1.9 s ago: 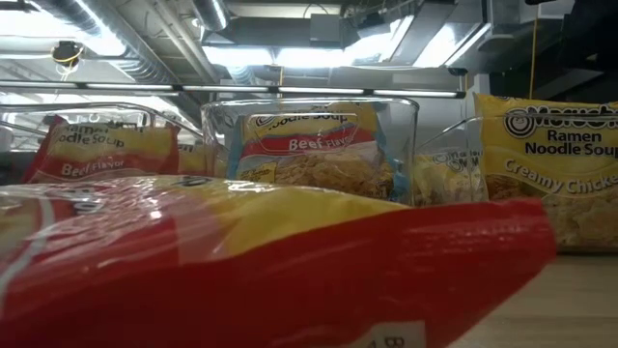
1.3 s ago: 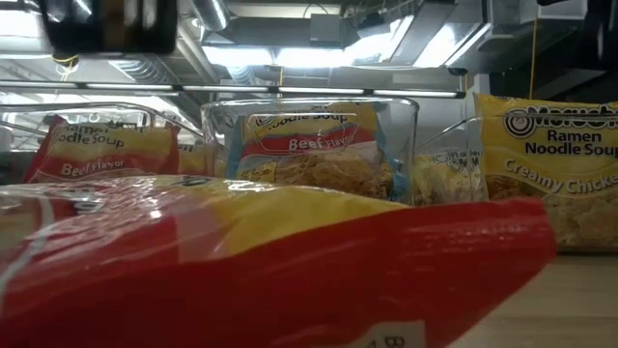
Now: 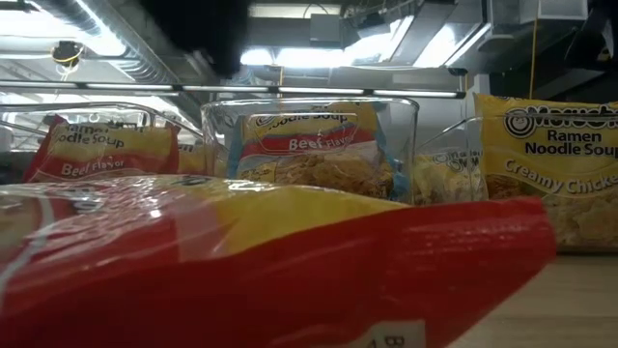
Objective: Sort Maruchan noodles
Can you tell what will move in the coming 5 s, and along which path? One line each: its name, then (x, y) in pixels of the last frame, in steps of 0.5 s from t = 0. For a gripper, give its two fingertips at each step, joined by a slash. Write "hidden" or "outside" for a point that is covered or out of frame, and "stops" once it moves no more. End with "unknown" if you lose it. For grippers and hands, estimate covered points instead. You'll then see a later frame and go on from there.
red and yellow beef ramen packet: (232, 266) (246, 259) (231, 181) (215, 103) (204, 34) (208, 3) (182, 19) (109, 54) (97, 100) (85, 132) (71, 144)
robot's left gripper: (249, 56)/(222, 36) (193, 196)/(133, 192) (209, 255)/(203, 256) (298, 8)/(298, 8) outside outside outside (117, 30)/(117, 30) (112, 66)/(112, 66) (95, 98)/(95, 98) (88, 113)/(87, 113)
robot's right gripper: outside outside outside outside outside outside outside/(616, 55) outside/(609, 57) (616, 36)/(601, 59) stops

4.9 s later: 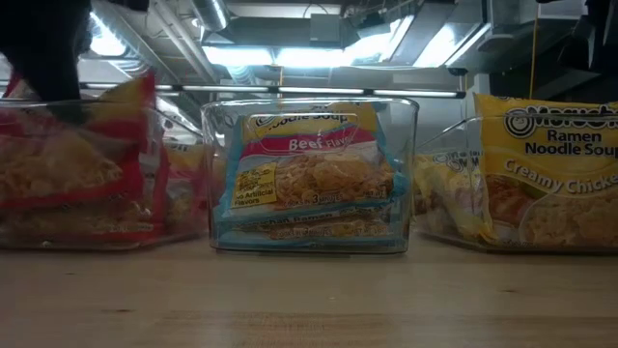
robot's left gripper: (80, 130)/(80, 130) (107, 50)/(105, 47) outside outside outside outside outside outside outside (126, 40)/(126, 40) (127, 63)/(126, 63)
robot's right gripper: (615, 36)/(599, 59) (615, 38)/(599, 60) outside outside (527, 13)/(509, 32) (564, 22)/(537, 39) (513, 65)/(498, 77) stops

